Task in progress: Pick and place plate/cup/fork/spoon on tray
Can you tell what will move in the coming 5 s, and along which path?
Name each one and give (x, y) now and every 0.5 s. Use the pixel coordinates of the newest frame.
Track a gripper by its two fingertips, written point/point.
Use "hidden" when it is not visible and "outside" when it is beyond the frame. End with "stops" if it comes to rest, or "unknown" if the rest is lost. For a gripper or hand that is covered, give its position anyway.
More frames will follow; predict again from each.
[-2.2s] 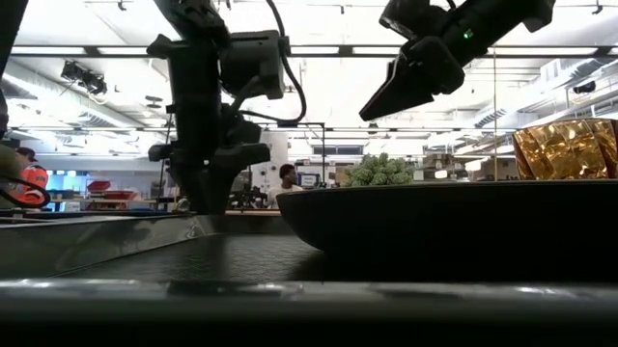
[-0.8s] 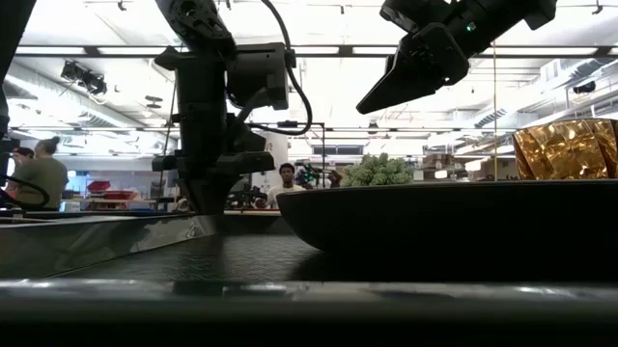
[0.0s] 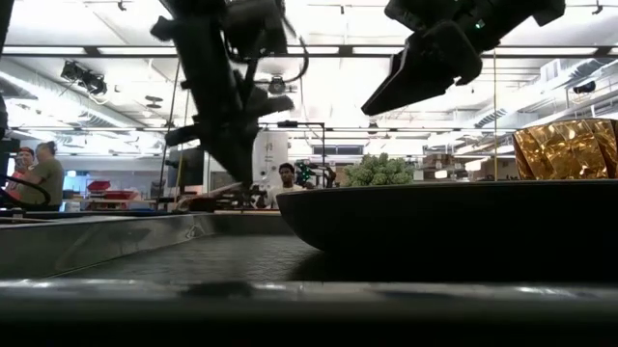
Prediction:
fork with orange handle: (220, 192) (212, 162) (224, 177) (244, 206) (265, 235) (277, 234) (282, 239) (284, 246) (278, 250) (287, 252) (293, 253)
dark round plate: (468, 224) (468, 224) (468, 224) (474, 224) (480, 225) (484, 225) (487, 225) (489, 225) stops
robot's left gripper: (247, 185)/(248, 184) (244, 162)/(246, 161) (264, 172)/(267, 171) (259, 227)/(262, 226) (298, 220)/(301, 219) (307, 214)/(310, 213) (305, 222)/(308, 221) (310, 227)/(313, 226) (291, 232)/(294, 231) (305, 232)/(309, 231) (301, 261)/(328, 252)
robot's right gripper: (367, 111)/(364, 111) (392, 55)/(387, 60) (403, 59)/(393, 65) (409, 59)/(398, 66) (410, 57)/(399, 64) (412, 48)/(400, 58) (457, 59)/(432, 66) (483, 46)/(450, 52) (486, 40)/(451, 48) stops

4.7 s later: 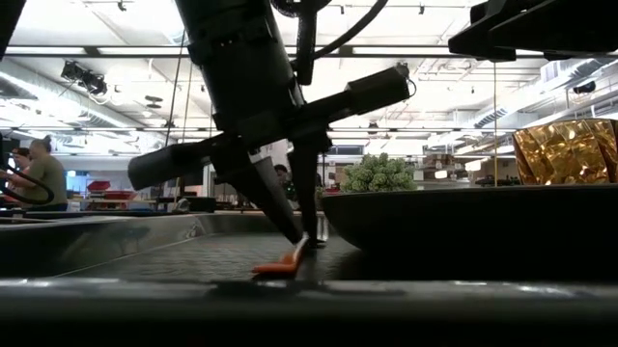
fork with orange handle: (292, 254) (293, 253) (295, 253) (294, 252) (293, 251) (293, 251) (293, 251) (298, 251) (314, 251) (318, 250) (322, 250)
robot's left gripper: (303, 252)/(313, 249) (300, 262)/(329, 252) (283, 245)/(312, 237) (287, 243)/(316, 234) (295, 222)/(323, 213) (290, 205)/(301, 202) (292, 224)/(294, 224) (304, 237)/(305, 236) (314, 235)/(315, 235) (325, 231)/(326, 231) (267, 179)/(267, 179)
robot's right gripper: (488, 39)/(452, 47) (488, 39)/(452, 47) (492, 37)/(454, 46) (492, 36)/(454, 45) (492, 34)/(454, 43) (492, 30)/(454, 40) (496, 28)/(456, 39) stops

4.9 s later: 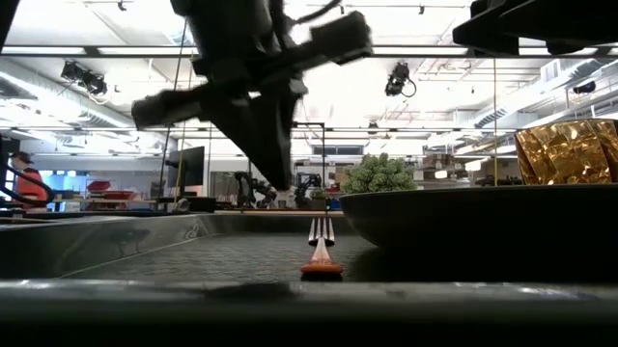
spoon with wooden handle: hidden hidden hidden hidden hidden hidden hidden (183, 210) (203, 196) (235, 172) (283, 124)
robot's left gripper: (287, 190)/(288, 190) (186, 170)/(197, 173) (166, 201)/(167, 202) (175, 210)/(177, 210) (169, 214)/(189, 217) (170, 230)/(183, 233) (176, 234)/(180, 235) (190, 219)/(195, 220) (225, 195)/(231, 195) (255, 172)/(263, 169) (302, 148)/(312, 141)

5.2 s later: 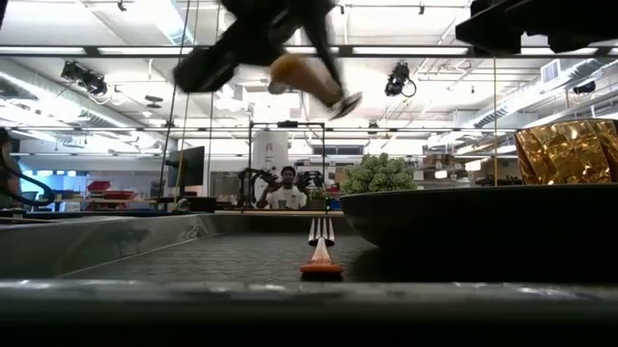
fork with orange handle: (322, 250) (322, 250) (322, 250) (322, 250) (322, 250) (344, 256) stops
spoon with wooden handle: (314, 85) (269, 171) (240, 221) (221, 250) (221, 250) (227, 257) (227, 257) (227, 257) (233, 257) (240, 257) (254, 257)
robot's left gripper: (330, 110)/(340, 102) (289, 176)/(301, 172) (266, 220)/(278, 218) (248, 242)/(270, 240) (230, 249)/(268, 246) (240, 251)/(280, 246) (252, 222)/(290, 214) (225, 225)/(267, 216) (225, 227)/(268, 215) (216, 249)/(259, 241) (236, 246)/(280, 236)

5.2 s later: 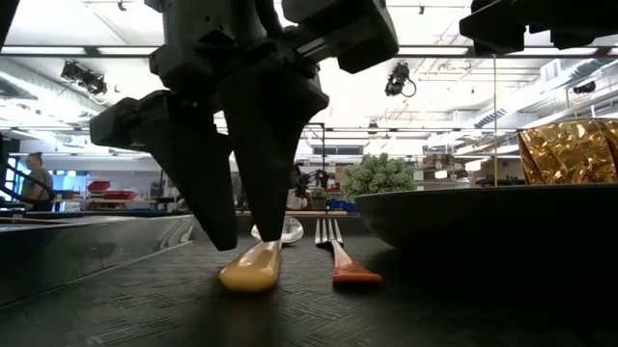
robot's left gripper: (232, 246)/(273, 237) (284, 114)/(306, 108) (319, 48)/(335, 43) (302, 46)/(310, 46) (295, 96)/(296, 96) (259, 88)/(259, 88) (230, 90)/(230, 90) (196, 67)/(196, 67) (167, 51)/(167, 51) (151, 30)/(151, 30) (149, 29)/(149, 29)
robot's right gripper: (509, 12)/(463, 29) (506, 5)/(467, 19) (523, 3)/(486, 22) outside outside/(519, 14) outside/(508, 7) (498, 9)/(486, 30) (495, 14)/(485, 36) (494, 14)/(484, 37) (489, 23)/(482, 47) (480, 77)/(480, 94)

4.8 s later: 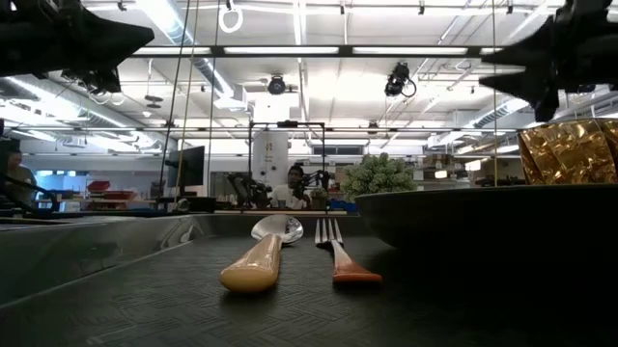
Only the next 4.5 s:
robot's right gripper: (482, 54)/(479, 74) (480, 77)/(479, 94) stops

